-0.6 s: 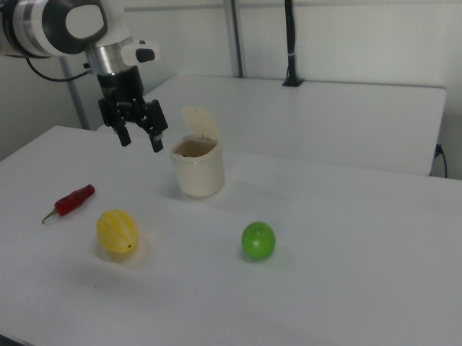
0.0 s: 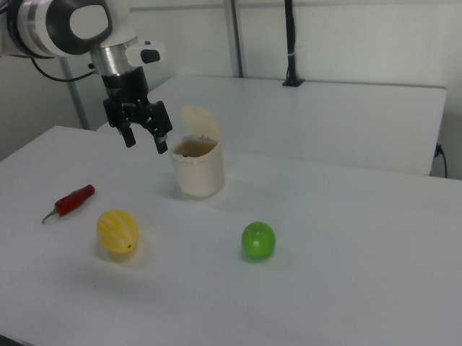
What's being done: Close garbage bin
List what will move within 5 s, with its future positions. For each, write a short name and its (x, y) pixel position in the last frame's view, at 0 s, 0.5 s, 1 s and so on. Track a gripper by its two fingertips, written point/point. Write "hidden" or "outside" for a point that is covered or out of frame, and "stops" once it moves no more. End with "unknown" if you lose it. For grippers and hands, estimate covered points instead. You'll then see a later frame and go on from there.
gripper: (163, 151)/(134, 146) (163, 151)/(135, 146) (152, 155)/(149, 154) (159, 150)/(158, 150) (178, 128)/(178, 128) (197, 94)/(196, 94) (210, 95)/(209, 95) (207, 99)/(206, 99) (201, 98)/(201, 98) (198, 107)/(198, 107) (196, 121)/(196, 121)

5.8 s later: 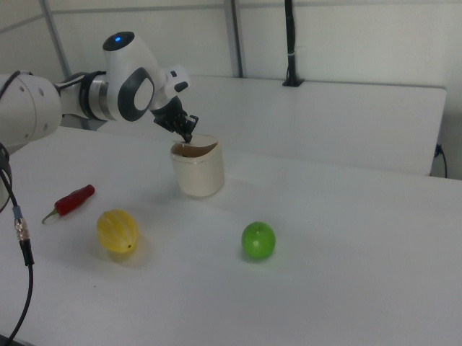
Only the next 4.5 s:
gripper: (191, 139)/(191, 139) (190, 146)/(190, 146) (188, 152)/(188, 151) (188, 153)/(188, 153) (188, 153)/(188, 153) (188, 153)/(188, 153) (187, 152)/(187, 152) (176, 142)/(176, 142) (154, 146)/(153, 146) (151, 155)/(141, 153)

